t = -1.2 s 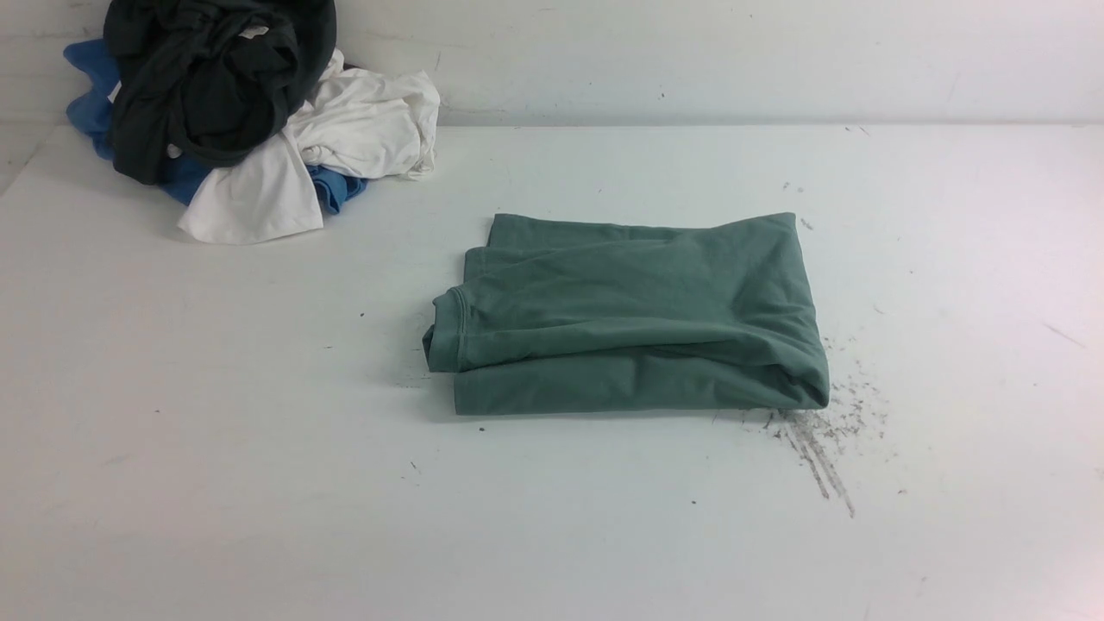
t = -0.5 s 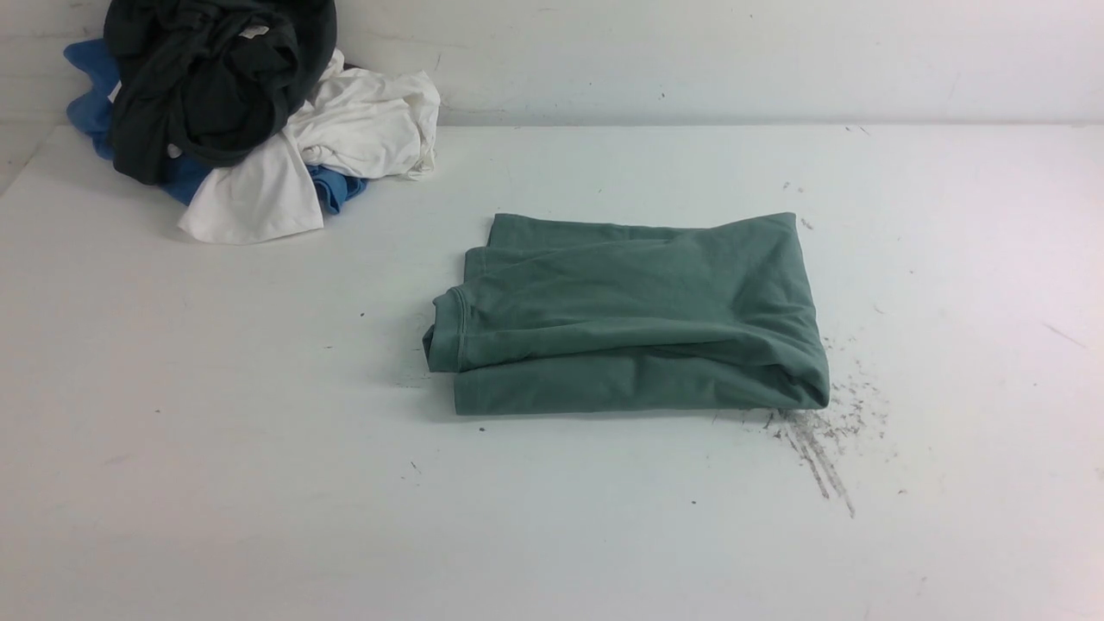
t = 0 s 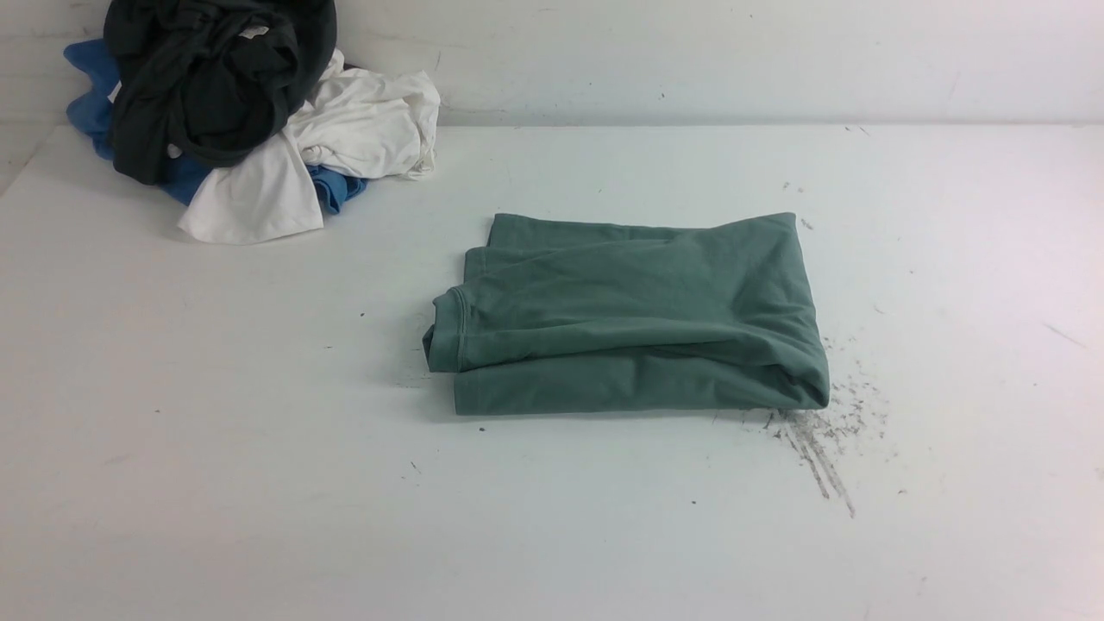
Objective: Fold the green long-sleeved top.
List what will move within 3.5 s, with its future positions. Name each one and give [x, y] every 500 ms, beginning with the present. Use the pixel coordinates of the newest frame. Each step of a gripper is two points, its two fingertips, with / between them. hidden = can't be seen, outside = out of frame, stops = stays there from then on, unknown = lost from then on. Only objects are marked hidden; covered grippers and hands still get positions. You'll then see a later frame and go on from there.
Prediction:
robot's left gripper: outside outside outside [53, 619]/[53, 619] [54, 619]/[54, 619] [53, 619]/[53, 619] [27, 618]/[27, 618] [15, 618]/[15, 618]

